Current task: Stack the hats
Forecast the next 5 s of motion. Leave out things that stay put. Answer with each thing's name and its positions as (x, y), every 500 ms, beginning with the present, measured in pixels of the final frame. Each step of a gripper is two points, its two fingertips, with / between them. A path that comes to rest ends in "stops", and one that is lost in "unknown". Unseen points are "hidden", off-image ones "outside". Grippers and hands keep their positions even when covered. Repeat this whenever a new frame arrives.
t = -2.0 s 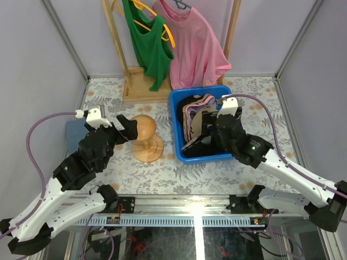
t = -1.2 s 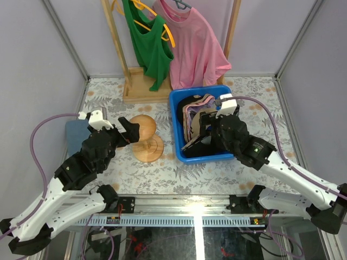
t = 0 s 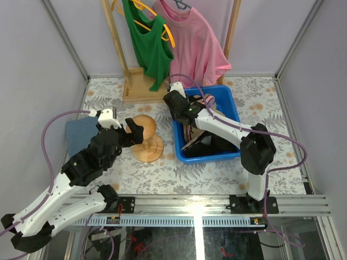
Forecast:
black cap with white logo: (190, 112) (190, 112) (190, 112) (192, 112) (194, 111) (195, 111) (197, 110) (198, 110) (190, 111) (183, 108) (182, 101)
pink cap: (197, 116) (197, 116) (197, 116) (199, 116) (201, 115) (203, 115) (206, 115) (207, 114) (200, 117) (194, 119) (196, 117)
robot's left gripper: (126, 130)/(144, 128) (124, 129)/(143, 127) (125, 128)/(143, 127) (124, 128)/(143, 127) (124, 128)/(143, 126) (124, 128)/(142, 126) (123, 128)/(141, 126) (122, 128)/(140, 126) (123, 128)/(141, 126) (126, 127)/(145, 126) (130, 127)/(151, 128)
robot's right gripper: (178, 113)/(186, 111) (178, 112)/(184, 110) (173, 109)/(179, 107) (177, 110)/(183, 108) (180, 110)/(186, 109) (182, 110)/(188, 108) (185, 111)/(191, 110) (189, 111)/(189, 111) (182, 107)/(182, 107) (183, 106)/(183, 106) (185, 96)/(185, 96)

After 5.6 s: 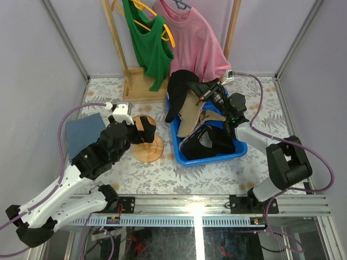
black cap with white logo: (181, 92) (177, 79) (178, 72) (162, 92) (145, 112) (132, 129) (143, 133) (148, 138) stops
robot's left gripper: (135, 126)/(156, 127) (136, 123)/(157, 124) (134, 122)/(155, 123) (113, 122)/(133, 117) (91, 129)/(108, 118) (98, 129)/(117, 119) (111, 128)/(132, 120) (120, 128)/(141, 122) (125, 126)/(146, 121) (127, 121)/(148, 117) (118, 119)/(140, 114)
robot's right gripper: (188, 83)/(188, 83) (188, 69)/(188, 69) (188, 62)/(188, 62) (167, 76)/(167, 76) (132, 102)/(132, 102) (139, 118)/(139, 118) (154, 119)/(154, 119) (164, 128)/(164, 128) (165, 129)/(165, 129) (167, 130)/(167, 130) (164, 130)/(166, 131)

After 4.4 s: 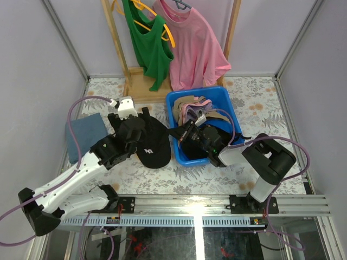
tan cap with black logo: (187, 112) (187, 112) (187, 112) (187, 112) (189, 112) (200, 112) stops
pink cap: (194, 114) (194, 114) (194, 114) (195, 114) (197, 114) (208, 115) stops
blue plastic bin: (204, 126) (204, 126) (204, 126) (205, 126) (209, 125) (223, 125) stops
black cap with loose strap: (208, 142) (208, 142) (208, 142) (209, 142) (214, 141) (230, 140) (232, 140) stops
robot's left gripper: (127, 121)/(149, 117) (119, 119)/(141, 114) (123, 117)/(143, 114) (124, 116)/(145, 112) (124, 116)/(144, 111) (123, 116)/(143, 111) (124, 116)/(143, 111) (123, 116)/(142, 111) (121, 116)/(140, 111) stops
robot's right gripper: (167, 130)/(167, 130) (164, 130)/(166, 131) (163, 132)/(169, 133) (170, 136)/(177, 135) (177, 140)/(182, 139) (195, 142)/(200, 142) (183, 149)/(197, 143) (160, 171)/(163, 168) (141, 178)/(142, 177) (142, 166)/(142, 166) (148, 163)/(149, 162)

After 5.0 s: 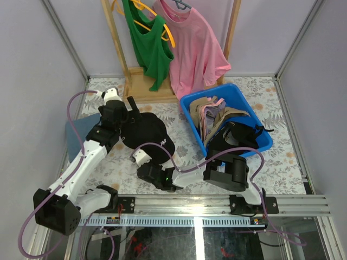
black cap with white logo: (147, 136) (146, 129) (146, 127) stops
robot's left gripper: (120, 117)/(139, 111) (119, 114)/(138, 108) (118, 114)/(137, 107) (118, 114)/(136, 107) (115, 116)/(134, 108) (113, 117)/(132, 109) (112, 117)/(131, 109) (112, 114)/(131, 106) (107, 108)/(126, 98) (108, 105)/(128, 97) (109, 105)/(130, 98)
robot's right gripper: (148, 162)/(149, 162) (155, 155)/(155, 154) (158, 150)/(160, 149) (153, 158)/(157, 154) (156, 161)/(162, 156) (155, 163)/(162, 157) (156, 162)/(163, 156) (155, 163)/(162, 156) (154, 167)/(164, 159) (168, 146)/(182, 139) (190, 118)/(203, 114)

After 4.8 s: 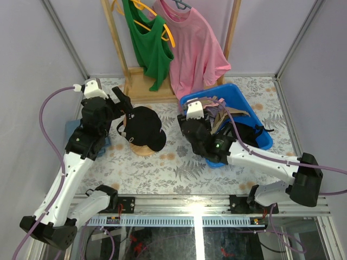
tan cap with black logo: (202, 113) (202, 113) (202, 113) (202, 113) (201, 113) (200, 112) (203, 108) (206, 105) (205, 100) (204, 96) (200, 83)
pink cap: (210, 116) (210, 116) (210, 116) (210, 116) (210, 117) (211, 117) (212, 117) (212, 114) (212, 113) (213, 112) (208, 109)
robot's right gripper: (187, 121)/(201, 117) (191, 117)/(204, 114) (192, 117)/(204, 114) (193, 118)/(202, 116) (200, 117)/(200, 117) (203, 110)/(203, 110) (210, 107)/(210, 107) (214, 99)/(214, 99) (215, 93)/(215, 93) (214, 89)/(214, 89) (212, 77)/(212, 77)

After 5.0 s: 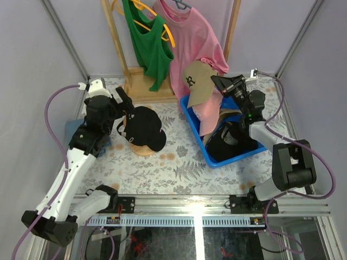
tan cap with black logo: (200, 82) (198, 82) (196, 81) (176, 107) (171, 128) (170, 143) (165, 156) (157, 157) (154, 156) (155, 140) (156, 125)
pink cap: (208, 109) (205, 111) (202, 113) stops
robot's left gripper: (111, 106)/(131, 99) (111, 106)/(132, 99) (115, 104)/(135, 98) (128, 102)/(144, 97) (121, 108)/(128, 102) (133, 115)/(130, 106) (145, 124)/(136, 113) (145, 132)/(132, 125) (139, 130)/(135, 129) (135, 118)/(133, 117) (135, 112)/(135, 110)
robot's right gripper: (213, 77)/(213, 77) (216, 67)/(216, 67) (214, 75)/(214, 75) (200, 97)/(200, 97) (198, 116)/(198, 116) (203, 133)/(203, 133) (201, 146)/(201, 146) (192, 147)/(192, 147) (187, 145)/(187, 145) (184, 128)/(184, 128) (178, 109)/(178, 109)

